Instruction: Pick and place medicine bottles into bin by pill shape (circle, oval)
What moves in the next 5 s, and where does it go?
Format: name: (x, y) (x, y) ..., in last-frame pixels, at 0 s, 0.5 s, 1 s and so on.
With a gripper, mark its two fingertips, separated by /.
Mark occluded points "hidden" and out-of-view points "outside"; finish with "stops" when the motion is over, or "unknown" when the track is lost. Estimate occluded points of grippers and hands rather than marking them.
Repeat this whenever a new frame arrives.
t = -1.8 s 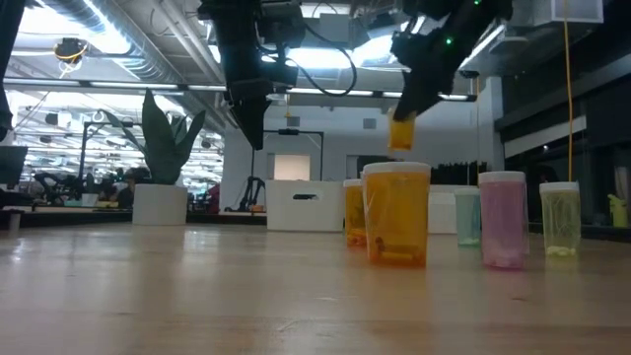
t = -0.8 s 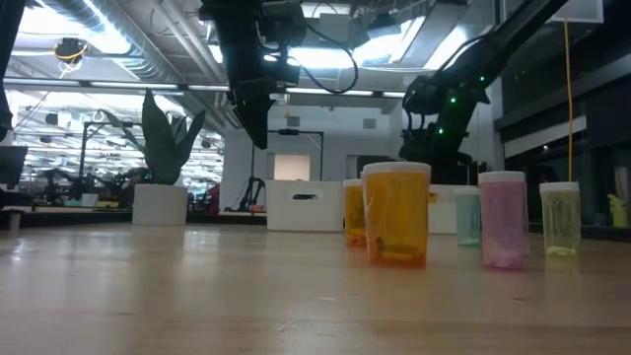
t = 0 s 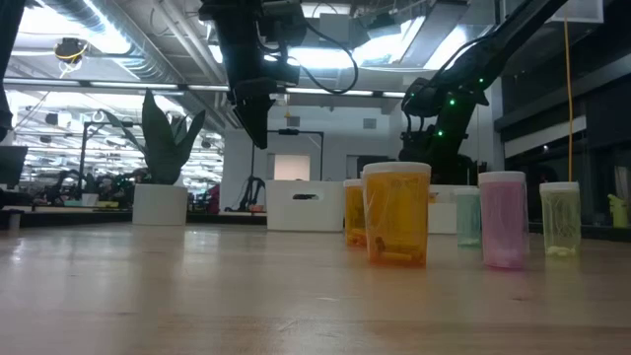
orange pill bottle: (360, 212) (360, 212) (360, 212) (360, 212) (360, 212) (360, 212) (359, 212) (359, 212) (360, 210) (373, 168) (405, 133)
robot's left gripper: (260, 147)/(263, 149) (260, 147)/(263, 149) (260, 147)/(263, 149) (225, 147)/(222, 148) (166, 146)/(156, 148) (213, 121)/(211, 115) (216, 119)/(214, 113) stops
robot's right gripper: (419, 202)/(433, 201) (417, 201)/(435, 199) (405, 149)/(423, 157) (398, 101)/(411, 118) (410, 94)/(406, 114) (417, 178)/(404, 182) (370, 194)/(359, 194) (356, 198)/(348, 200) (358, 200)/(353, 202) (361, 153)/(364, 154) (405, 105)/(410, 106)

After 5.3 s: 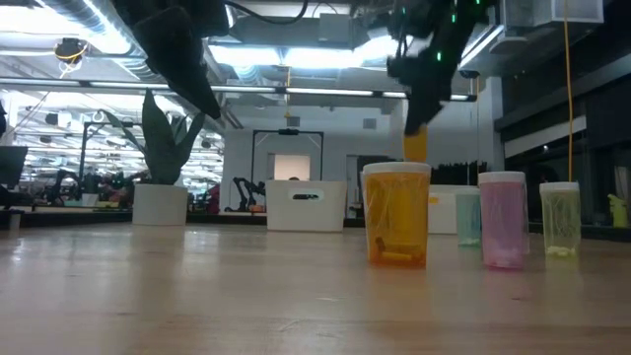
robot's right gripper: (410, 139)/(416, 139) (414, 182)/(422, 182) (422, 198)/(431, 198) (419, 197)/(429, 198) (410, 186)/(422, 187) (381, 117)/(386, 134) (448, 20)/(419, 69) (451, 9)/(425, 67) outside/(397, 43) (424, 28)/(398, 99) (416, 124)/(395, 150)

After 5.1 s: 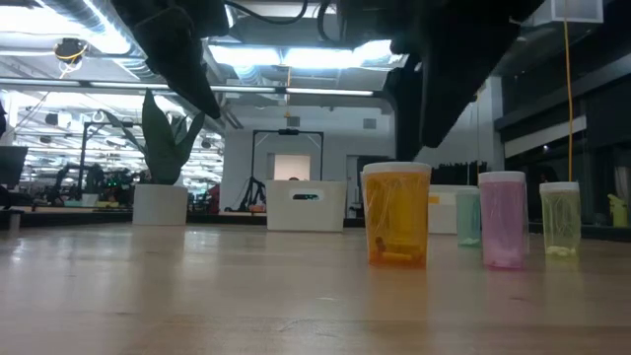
orange pill bottle: (396, 214) (396, 214) (396, 214) (396, 214) (393, 206) (413, 146) (444, 83) (451, 126) (451, 168) (450, 191) (448, 201)
robot's right gripper: (425, 147)/(404, 166) (435, 163)/(410, 181) (404, 184)/(382, 197) (395, 197)/(376, 204) (388, 196)/(378, 203) (404, 131)/(401, 129) (447, 67)/(453, 66) (444, 132)/(454, 132) (446, 164)/(455, 166) (444, 193)/(450, 192) (443, 202)/(450, 201)

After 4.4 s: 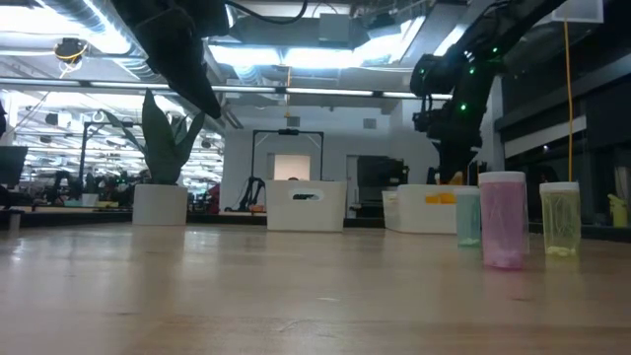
orange pill bottle: (451, 189) (448, 199) (447, 206) (447, 207) (447, 207) (446, 206) (444, 200) (446, 202) stops
robot's right gripper: (445, 189)/(452, 188) (441, 202)/(447, 201) (440, 201)/(448, 202) (436, 199)/(443, 201) (437, 200)/(444, 202) (437, 200)/(443, 201) (431, 184)/(438, 187) (441, 194)/(447, 197) (435, 192)/(442, 195) (434, 188)/(445, 192) (445, 138)/(459, 149)

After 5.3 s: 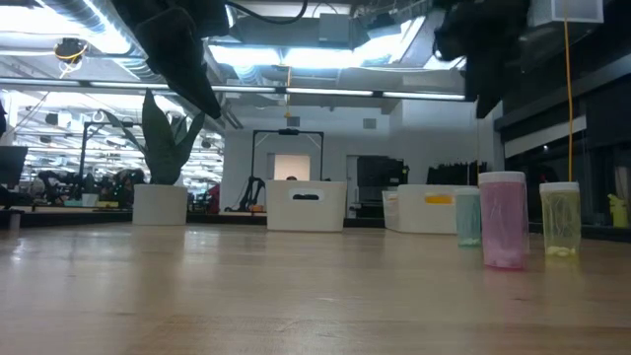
teal pill bottle: (470, 217) (470, 217) (470, 217) (470, 217) (470, 217) (470, 217) (470, 217) (469, 216) (445, 195) (367, 135) (327, 170)
robot's left gripper: (218, 119)/(217, 114) (233, 110)/(235, 100) (312, 111)/(313, 98) (389, 144)/(396, 135) (419, 190)/(429, 186) (444, 222)/(457, 221) (463, 212)/(478, 209) (471, 204)/(485, 202) (455, 182)/(461, 179) (365, 114)/(366, 112) (324, 162)/(327, 161)
robot's right gripper: (474, 102)/(486, 120) (555, 101)/(561, 122) (576, 99)/(576, 128) (578, 97)/(579, 127) (602, 99)/(598, 130) (603, 100)/(599, 130) (605, 101)/(600, 131) (606, 101)/(601, 131) (605, 102)/(601, 131) (595, 104)/(592, 131) (588, 105)/(586, 131)

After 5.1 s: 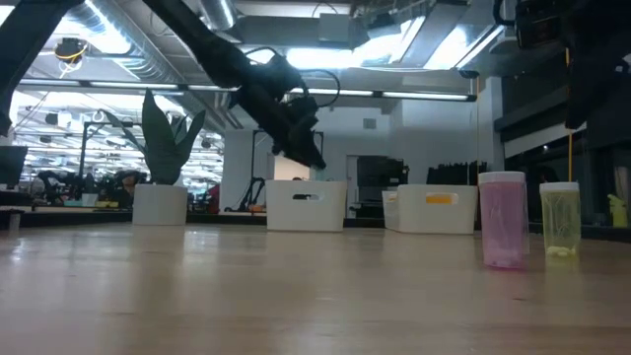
teal pill bottle: (318, 177) (314, 191) (309, 205) stops
robot's left gripper: (322, 169)/(325, 168) (323, 197)/(327, 197) (321, 198)/(327, 198) (322, 194)/(329, 195) (334, 160)/(342, 157) (368, 103)/(371, 90) (378, 112)/(381, 95) (432, 208)/(446, 200) (473, 212)/(498, 205) (487, 196)/(512, 188) (485, 194)/(511, 187)
robot's right gripper: (582, 106)/(581, 131) (575, 107)/(576, 131) (575, 106)/(576, 131) (575, 107)/(576, 131) (577, 106)/(578, 131) (577, 106)/(577, 131) (579, 107)/(572, 130) (587, 108)/(569, 130) (611, 105)/(586, 131) stops

